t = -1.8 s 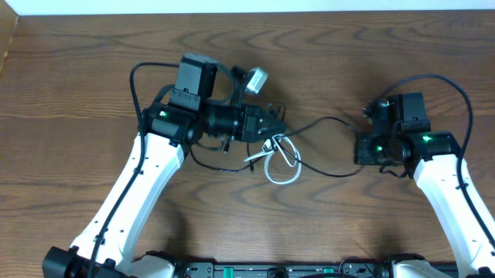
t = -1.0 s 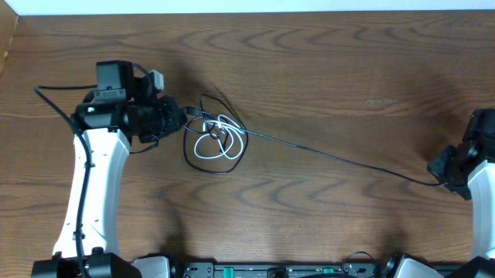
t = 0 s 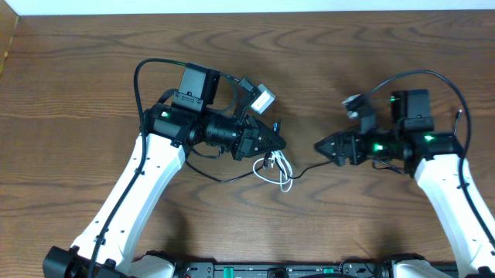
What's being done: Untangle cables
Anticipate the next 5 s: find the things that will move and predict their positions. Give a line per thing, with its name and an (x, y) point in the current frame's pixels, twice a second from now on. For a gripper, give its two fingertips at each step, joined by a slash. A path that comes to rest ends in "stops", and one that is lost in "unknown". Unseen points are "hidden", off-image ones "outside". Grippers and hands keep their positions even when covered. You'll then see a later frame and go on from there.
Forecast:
white cable: (277, 169) (274, 166) (275, 163) (276, 159) (272, 154) (274, 155) (280, 154) (294, 155) (269, 150) (275, 154) (260, 172)
long black cable: (321, 160) (321, 159) (321, 157) (321, 156) (319, 156) (319, 156) (321, 155) (332, 159) (336, 157) (325, 156) (313, 158)
coiled black cable: (251, 143) (255, 140) (255, 134) (255, 129) (255, 128) (256, 127) (261, 124) (269, 128) (249, 138) (251, 130) (251, 137)
robot's left gripper: (284, 143)/(285, 144) (290, 140)/(290, 141) (296, 124)/(296, 125) (298, 120)/(299, 120) (299, 120)/(299, 120) (299, 118)/(299, 119) (305, 117)/(305, 117) (294, 119)/(295, 119) (253, 129)/(254, 129) (274, 115)/(275, 115) (276, 122)/(277, 122)
robot's right gripper: (316, 146)/(335, 138) (284, 147)/(295, 129) (280, 131)/(284, 120) (280, 125)/(282, 119) (281, 124)/(283, 120) (276, 134)/(277, 124) (282, 121)/(282, 121) (302, 124)/(302, 124) (302, 128)/(302, 128) (287, 135)/(301, 131) (273, 145)/(286, 136)

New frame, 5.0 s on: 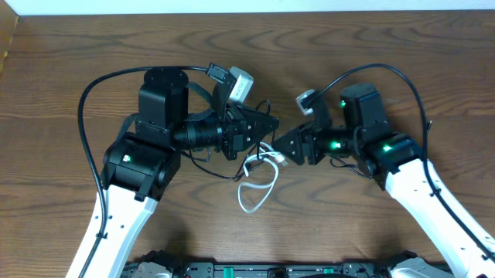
white cable: (260, 172) (262, 168) (264, 164) (264, 162) (261, 160) (259, 159) (259, 159) (260, 159) (264, 160) (324, 154) (423, 144)
robot's left gripper: (276, 122)/(277, 122) (272, 110)/(273, 111) (280, 110)/(280, 111) (244, 108)/(245, 109) (225, 116)/(227, 116) (227, 122)/(228, 122) stops
robot's right gripper: (273, 145)/(286, 136) (260, 163)/(268, 152) (260, 157)/(265, 150) (290, 160)/(304, 155) (278, 174)/(293, 170) (265, 186)/(281, 178) (263, 184)/(276, 173) (267, 188)/(276, 179) (271, 181)/(271, 181) (348, 128)/(348, 128) (464, 130)/(464, 130)

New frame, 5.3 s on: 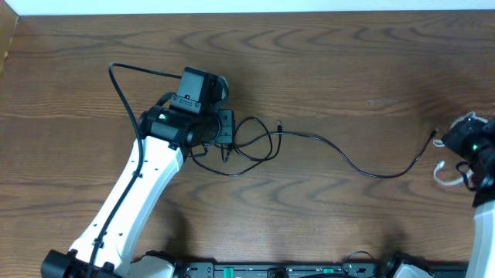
white cable: (461, 147) (463, 120) (477, 148) (489, 171) stops
long black cable: (312, 153) (312, 153) (312, 153) (313, 153) (316, 153) (315, 156) (311, 162) (309, 164) (314, 162) (333, 148) (337, 144)
coiled black cable: (250, 141) (250, 141) (250, 141) (250, 141) (252, 141) (254, 141) (258, 142) (265, 143) (280, 135) (328, 108) (411, 105)
robot's left gripper: (226, 125)/(227, 125) (226, 125)/(227, 125) (226, 125)/(227, 125) (231, 125)/(232, 125) (284, 140)/(285, 140) (266, 130)/(267, 131) (261, 129)/(262, 130) (261, 128)/(262, 130) (259, 133)/(260, 134) (247, 136)/(248, 137) (215, 138)/(216, 138)
robot's right gripper: (462, 124)/(462, 124) outside outside (482, 95)/outside (358, 105)/(383, 103) (298, 135)/(318, 122) (259, 152)/(274, 134) (241, 141)/(257, 134) (253, 139)/(253, 139) (328, 67)/(328, 67) outside

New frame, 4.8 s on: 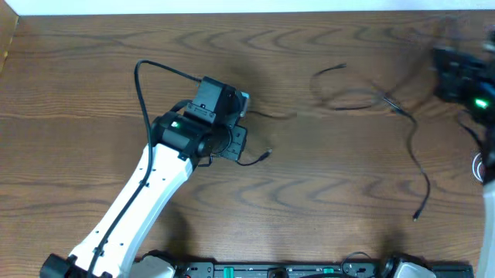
long black cable: (348, 135) (321, 157) (261, 139) (301, 153) (343, 167) (368, 174) (375, 176) (388, 174) (406, 167) (461, 135) (466, 162)
coiled black cable: (367, 86) (476, 134) (474, 134) (472, 134) (470, 134) stops
robot's left gripper: (233, 138)/(235, 139) (188, 137)/(189, 137) (176, 135)/(178, 135) (262, 140)/(263, 140) (278, 161)/(279, 162) (277, 166)/(278, 167) (286, 168)/(287, 169) (295, 170)/(295, 171) (266, 154)/(273, 160) (240, 141)/(256, 150) (239, 142)/(256, 149)
robot's right gripper: (445, 55)/(445, 55) outside outside (474, 106)/(493, 125) (377, 129)/(403, 134) (307, 145)/(328, 132) (273, 163)/(285, 135) (277, 150)/(277, 148) (309, 128)/(309, 128) (440, 23)/(440, 23) outside

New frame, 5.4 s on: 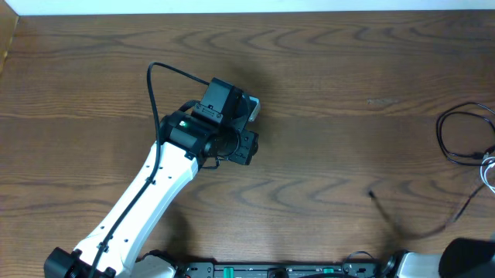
long black cable: (458, 197) (437, 178) (435, 178) (435, 178) (435, 178) (435, 178) (435, 178) (434, 177) (430, 176) (426, 173) (422, 163)
robot's right gripper: outside outside (429, 126)/(453, 144) (417, 157)/(441, 177) (377, 200)/(406, 227) (406, 184)/(429, 209) (408, 194)/(429, 218) (408, 190)/(419, 206) (408, 196)/(412, 201) (402, 198)/(407, 204) (396, 180)/(396, 180)

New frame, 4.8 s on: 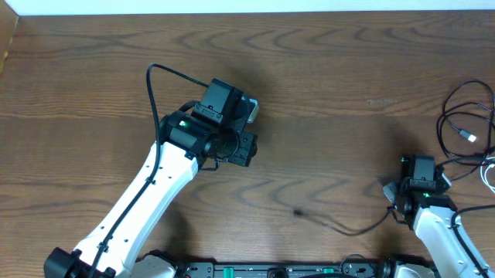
long black cable: (424, 171) (419, 150) (417, 148) (417, 148) (419, 147) (432, 139) (452, 125) (452, 135) (452, 145) (452, 151) (452, 151)
robot's left gripper: (238, 145)/(255, 151) (238, 145)/(255, 151) (238, 145)/(255, 151) (233, 143)/(251, 148) (199, 141)/(218, 137) (198, 141)/(218, 137) (198, 143)/(217, 139) (197, 144)/(217, 140) (195, 141)/(220, 136) (170, 133)/(198, 125) (179, 159)/(207, 153)
robot's right gripper: (402, 196)/(402, 196) (421, 141)/(421, 141) (451, 124)/(454, 127) (336, 164)/(350, 163) (324, 187)/(337, 181) (337, 183)/(337, 183) (446, 112)/(446, 112) outside (434, 105)/(470, 128) (361, 115)/(401, 115) (359, 146)/(398, 150)

